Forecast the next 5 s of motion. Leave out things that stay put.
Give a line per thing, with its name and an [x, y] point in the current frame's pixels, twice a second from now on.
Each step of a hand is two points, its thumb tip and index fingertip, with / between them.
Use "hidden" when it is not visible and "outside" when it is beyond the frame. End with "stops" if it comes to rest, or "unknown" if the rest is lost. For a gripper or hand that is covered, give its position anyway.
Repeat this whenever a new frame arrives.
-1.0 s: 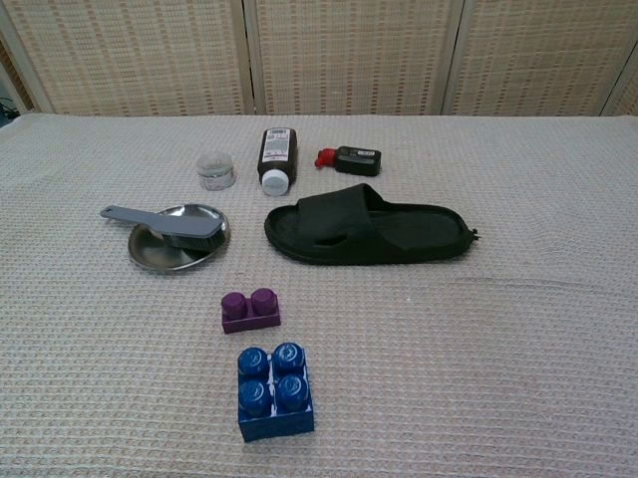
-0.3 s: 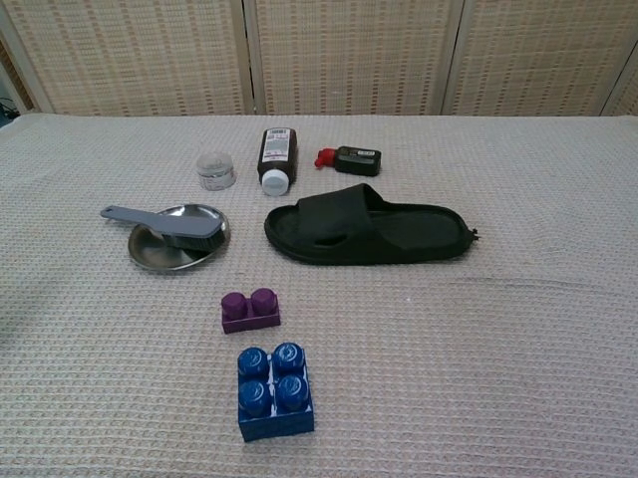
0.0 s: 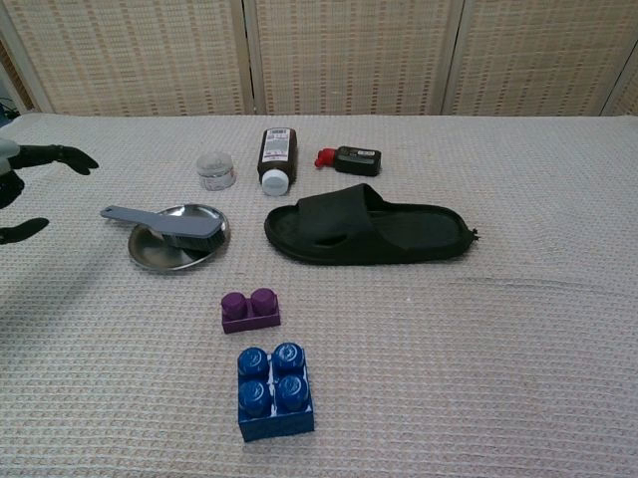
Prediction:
grey scrubbing brush: [168, 226] [168, 226] [168, 226] [165, 226] [162, 219] [157, 202] [208, 185] [244, 188] [299, 193] [299, 202] [292, 198]
left robot hand: [47, 222]/[97, 165] [132, 234]/[176, 188] [172, 249]/[214, 211] [169, 243]/[198, 215] [169, 235]/[192, 208] [163, 216]/[185, 189] [210, 199]/[233, 168] [248, 201]/[267, 170] [295, 217]/[321, 176] [292, 225]/[323, 186] [286, 223]/[321, 182]
right robot hand: outside outside outside outside outside [636, 253]/[600, 190] [493, 251]/[441, 209] [464, 264]/[408, 231] [458, 271]/[403, 237] stops

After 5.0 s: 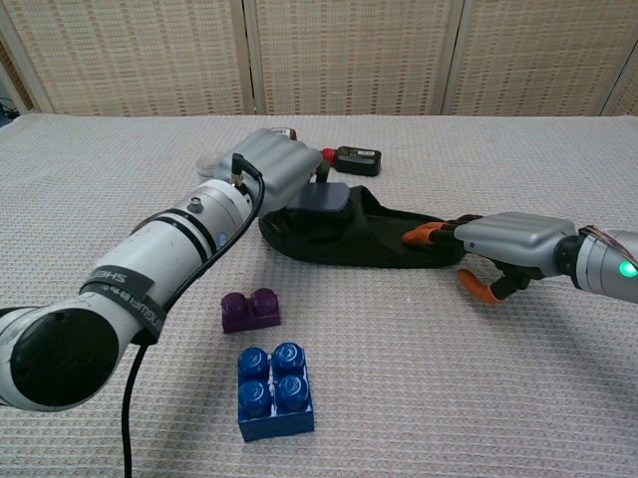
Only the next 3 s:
grey scrubbing brush: [292, 198] [289, 198] [273, 191] [214, 187] [151, 214] [151, 232] [153, 229]
left robot hand: [286, 223]/[321, 182] [288, 224]/[321, 184] [279, 218]/[306, 179] [218, 210]/[242, 177] [155, 234]/[181, 201] [150, 248]/[189, 202] [163, 229]/[209, 167]
right robot hand: [461, 272]/[404, 239] [463, 270]/[406, 238] [465, 269]/[409, 237] [480, 250]/[419, 215] [493, 214]/[427, 166] [506, 211]/[438, 161] [542, 207]/[473, 146]

